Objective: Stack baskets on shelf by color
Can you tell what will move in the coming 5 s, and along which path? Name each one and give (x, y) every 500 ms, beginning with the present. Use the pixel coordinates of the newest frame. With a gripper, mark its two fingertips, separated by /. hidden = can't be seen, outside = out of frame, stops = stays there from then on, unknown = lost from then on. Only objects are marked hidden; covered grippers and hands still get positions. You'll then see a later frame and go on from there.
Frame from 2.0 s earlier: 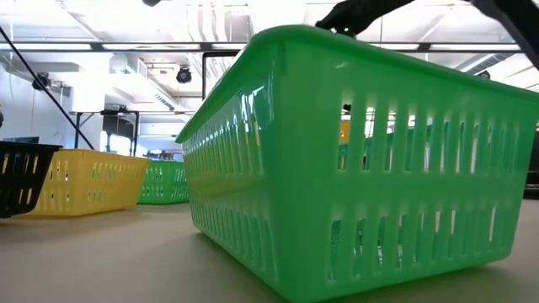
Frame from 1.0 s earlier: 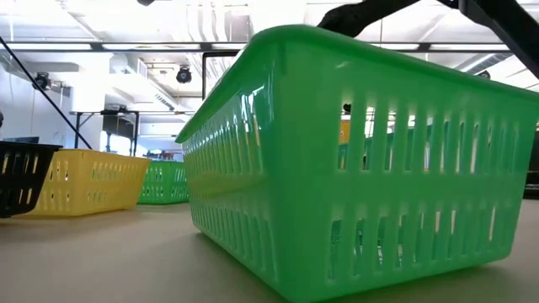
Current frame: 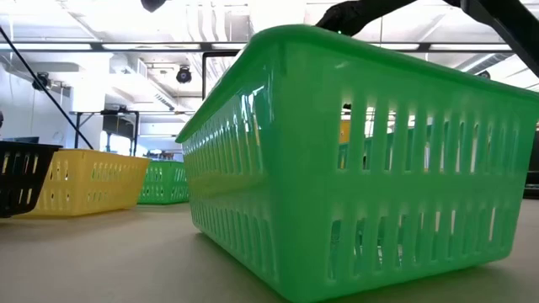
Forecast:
robot's left gripper: outside outside outside outside outside outside outside outside outside (142, 74)/(148, 66) (99, 146)/(115, 142)
robot's right gripper: (315, 138)/(316, 139) (304, 134)/(316, 137) (309, 140)/(312, 141) (308, 136)/(308, 136) (306, 142)/(310, 143) (311, 152)/(322, 154) (304, 139)/(313, 141) (316, 147)/(316, 147) (340, 136)/(340, 136) (363, 131)/(363, 131) (382, 129)/(391, 134)

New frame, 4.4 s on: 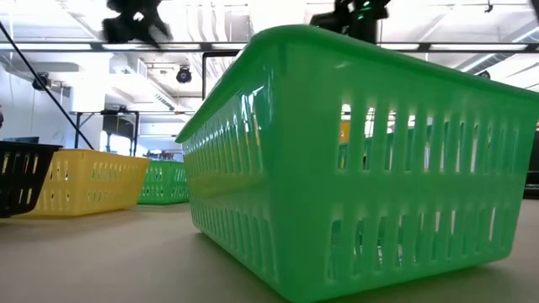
green slotted plastic basket: (167, 182) (167, 182) (167, 183) (172, 131) hidden hidden hidden hidden hidden hidden hidden
robot's left gripper: (163, 53)/(169, 43) (105, 134)/(119, 129) (110, 175)/(120, 175) (161, 122)/(161, 122) (231, 90)/(231, 90) (253, 102)/(253, 102) (254, 92)/(255, 91) (242, 70)/(255, 55) (229, 50)/(243, 33) (225, 56)/(237, 39) (225, 50)/(234, 31)
robot's right gripper: (357, 130)/(357, 130) (377, 129)/(385, 133) (385, 122)/(394, 128) (383, 113)/(389, 117) (361, 76)/(368, 83) (309, 77)/(326, 93) (310, 102)/(317, 106) (315, 105)/(315, 105) (316, 125)/(316, 125) (318, 131)/(318, 131) (326, 140)/(328, 140)

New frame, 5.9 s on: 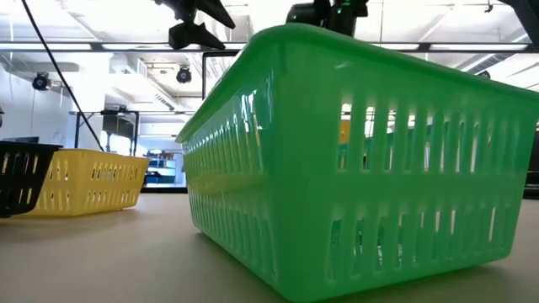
yellow slotted plastic basket: (81, 182) (81, 182) (81, 182) (81, 182) (81, 182) (81, 182) (81, 182) (88, 180) (139, 128) (200, 55) hidden
robot's left gripper: (225, 47)/(233, 28) (225, 47)/(234, 28) (224, 48)/(233, 29) (214, 58)/(224, 40) (203, 68)/(211, 50) (143, 86)/(140, 64) (93, 141)/(68, 124) (95, 186)/(89, 184) (109, 119)/(109, 119) (241, 60)/(241, 60) (284, 100)/(284, 100)
robot's right gripper: (322, 126)/(327, 127) (322, 131)/(325, 131) (323, 115)/(341, 119) (401, 134)/(414, 133) (400, 141)/(414, 140) (409, 160)/(419, 159) (387, 122)/(398, 125) (380, 53)/(390, 62) (379, 46)/(389, 57) stops

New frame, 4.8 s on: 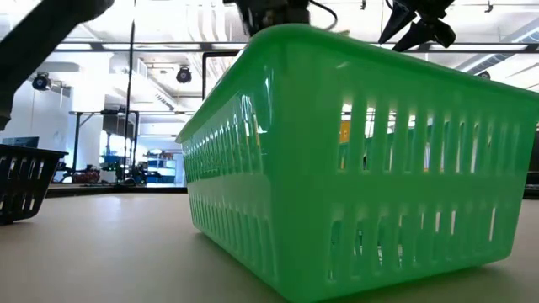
yellow slotted plastic basket: hidden hidden (296, 127) (296, 128) (296, 130) (295, 140) stops
robot's left gripper: (281, 84)/(281, 84) (289, 107)/(289, 107) (284, 118)/(283, 114) (287, 111)/(286, 108) (289, 111)/(289, 110) (285, 114)/(285, 108) (259, 57)/(263, 48) (191, 99)/(201, 91) (199, 87)/(211, 74) (182, 93)/(193, 79) (180, 97)/(182, 84)
robot's right gripper: (380, 47)/(390, 57) (381, 47)/(390, 56) (381, 47)/(390, 56) (380, 46)/(389, 56) (380, 46)/(389, 56) (380, 46)/(389, 56) (381, 55)/(390, 64) (397, 116)/(410, 124) (388, 148)/(399, 152) (372, 102)/(382, 111) outside

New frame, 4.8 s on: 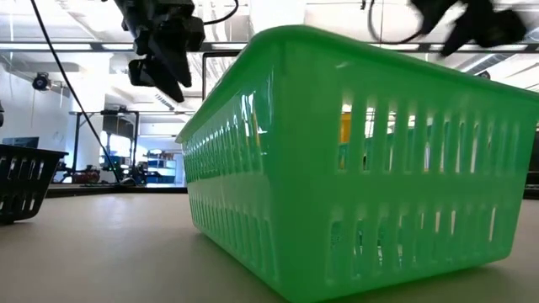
green slotted plastic basket: (352, 160) (352, 160) (352, 160) (350, 65) hidden (319, 87) (301, 122) hidden hidden hidden hidden
robot's left gripper: (179, 98)/(185, 85) (179, 98)/(177, 86) (145, 99)/(139, 82) (134, 86)/(129, 68) (154, 73)/(150, 53) (205, 57)/(205, 36) (212, 87)/(220, 69) (212, 81)/(218, 63) (209, 85)/(217, 66) (189, 108)/(200, 93) (193, 113)/(205, 101)
robot's right gripper: (419, 42)/(436, 61) outside (339, 90)/(403, 113) (354, 190)/(368, 192) outside (322, 83)/(322, 83) (288, 125)/(288, 125) (289, 141)/(289, 141) (308, 122)/(310, 127) (352, 131)/(352, 131) (331, 149)/(331, 149)

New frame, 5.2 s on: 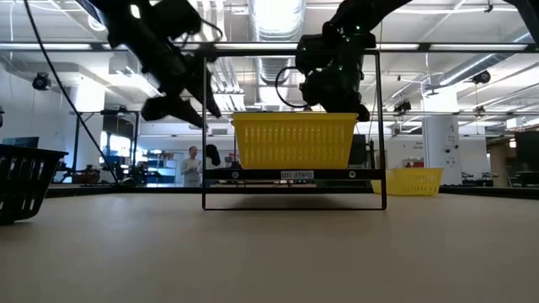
black slotted plastic basket: (19, 183) (19, 183) (19, 183) (19, 183) (19, 183) (19, 183) (19, 183) (19, 183) (19, 183) (16, 175) (10, 162)
robot's left gripper: (206, 126)/(217, 116) (244, 135)/(245, 135) (244, 131)/(244, 131) (226, 133)/(226, 133) (240, 148)/(241, 148) (245, 149)/(245, 149) (250, 147)/(250, 147) (173, 104)/(174, 104) outside outside outside
robot's right gripper: (331, 149)/(331, 149) (332, 151)/(332, 151) (338, 149)/(338, 149) (344, 139)/(345, 140) (324, 159)/(328, 161) (316, 152)/(317, 153) (330, 156)/(332, 157) (346, 117)/(352, 120) (344, 114)/(350, 118) (339, 103)/(343, 106) (333, 80)/(336, 83)

